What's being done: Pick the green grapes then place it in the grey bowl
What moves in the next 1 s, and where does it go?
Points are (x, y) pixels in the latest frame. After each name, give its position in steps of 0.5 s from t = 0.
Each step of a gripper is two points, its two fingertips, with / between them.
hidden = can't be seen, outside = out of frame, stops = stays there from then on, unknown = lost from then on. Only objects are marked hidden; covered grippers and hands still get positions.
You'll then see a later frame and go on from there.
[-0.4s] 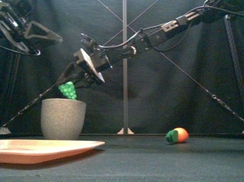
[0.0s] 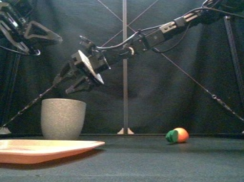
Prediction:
right gripper: (54, 83)/(66, 92) (75, 80)/(85, 88) (94, 48)/(100, 63)

